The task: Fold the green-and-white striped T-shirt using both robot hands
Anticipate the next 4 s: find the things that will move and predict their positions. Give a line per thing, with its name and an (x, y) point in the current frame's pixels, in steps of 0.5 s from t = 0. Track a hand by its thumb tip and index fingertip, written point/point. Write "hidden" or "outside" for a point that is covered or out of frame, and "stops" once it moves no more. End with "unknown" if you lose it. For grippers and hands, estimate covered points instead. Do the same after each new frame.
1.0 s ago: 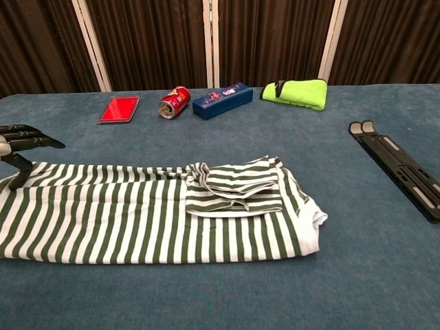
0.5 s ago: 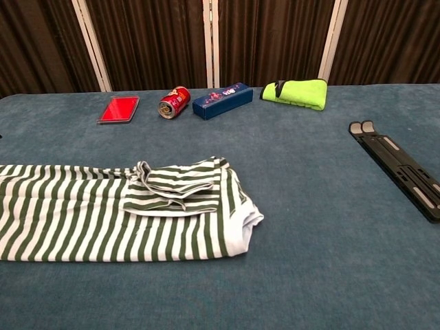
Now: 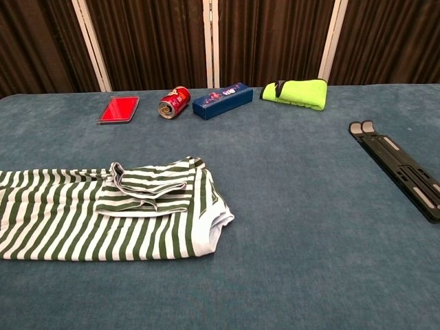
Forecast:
green-and-white striped T-shirt: (93, 213) (107, 204) (124, 206) (133, 209) (137, 210) stops
left five-fingered robot hand: outside (22, 148)/(49, 133) (103, 158)/(125, 146) (152, 178)/(172, 169) (179, 194)/(195, 187) (204, 180)/(243, 122) (146, 154)/(179, 77) (116, 168)/(146, 99) (118, 181)/(143, 122)

